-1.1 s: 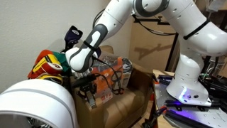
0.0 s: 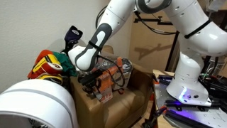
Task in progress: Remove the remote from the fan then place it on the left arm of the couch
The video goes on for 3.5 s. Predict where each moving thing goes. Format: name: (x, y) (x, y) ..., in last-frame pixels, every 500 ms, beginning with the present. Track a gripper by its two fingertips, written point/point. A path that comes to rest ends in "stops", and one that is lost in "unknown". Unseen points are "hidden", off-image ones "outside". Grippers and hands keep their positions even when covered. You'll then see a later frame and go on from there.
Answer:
small silver remote: (97, 94) (96, 93) (96, 94) (94, 94) (93, 95) stops
gripper: (100, 93)/(96, 96) (99, 93)/(95, 95) (98, 93)/(94, 96) (97, 93)/(93, 96) (94, 93)/(90, 96) (95, 94)/(88, 97) (100, 95)/(88, 100) (110, 95)/(99, 101)

